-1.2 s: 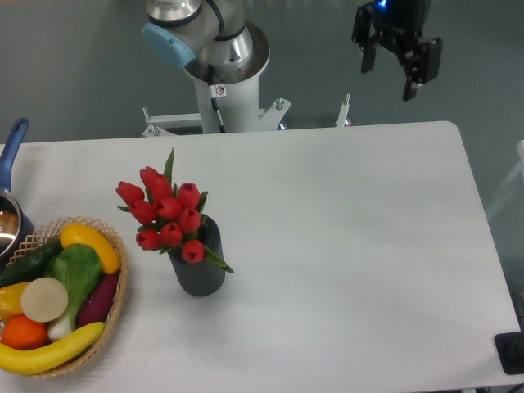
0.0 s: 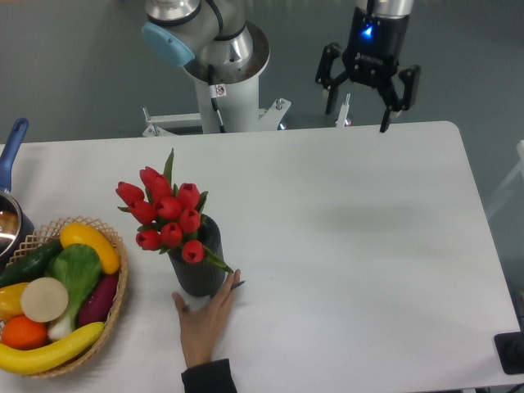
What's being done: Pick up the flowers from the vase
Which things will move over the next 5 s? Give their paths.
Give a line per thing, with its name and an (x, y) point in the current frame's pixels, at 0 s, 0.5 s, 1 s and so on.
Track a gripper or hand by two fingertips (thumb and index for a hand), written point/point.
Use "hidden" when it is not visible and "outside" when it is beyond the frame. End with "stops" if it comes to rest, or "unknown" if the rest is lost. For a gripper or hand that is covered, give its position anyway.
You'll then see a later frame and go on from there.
red tulip bouquet: (170, 219) (169, 226) (169, 237) (169, 237) (169, 237) (169, 237) (169, 237) (169, 237) (169, 237) (169, 237) (166, 235)
dark gray ribbed vase: (196, 257) (196, 263) (196, 273) stops
human hand: (174, 294)/(231, 274) (177, 309)/(218, 292) (168, 380)/(185, 371) outside outside outside outside outside outside outside outside
gripper: (383, 128)/(333, 112) (367, 141)/(315, 124) (369, 147)/(316, 131) (346, 177)/(297, 155) (301, 217)/(262, 186) (271, 230)/(232, 196) (243, 240)/(208, 202) (230, 256)/(199, 218) (209, 259)/(181, 219) (202, 264)/(175, 223) (190, 268)/(165, 227)

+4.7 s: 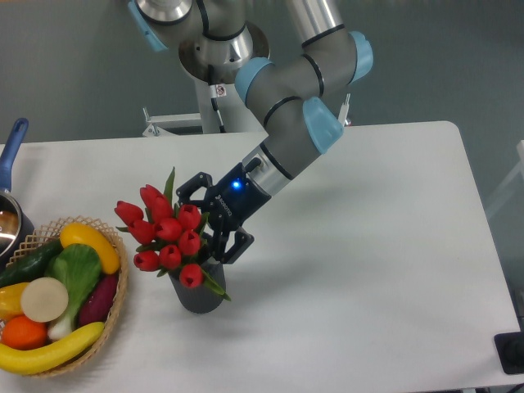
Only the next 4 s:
red tulip bouquet: (169, 237) (164, 234) (162, 232) (166, 231) (170, 226) (170, 216) (168, 203) (160, 180) (204, 164)
gripper: (197, 266)/(171, 225) (187, 267)/(165, 230) (181, 262)/(168, 241) (184, 260)/(172, 242) (186, 256)/(171, 237) (186, 246)/(169, 227) (182, 237)/(164, 217) (171, 219)/(151, 198) (176, 208)/(153, 185)

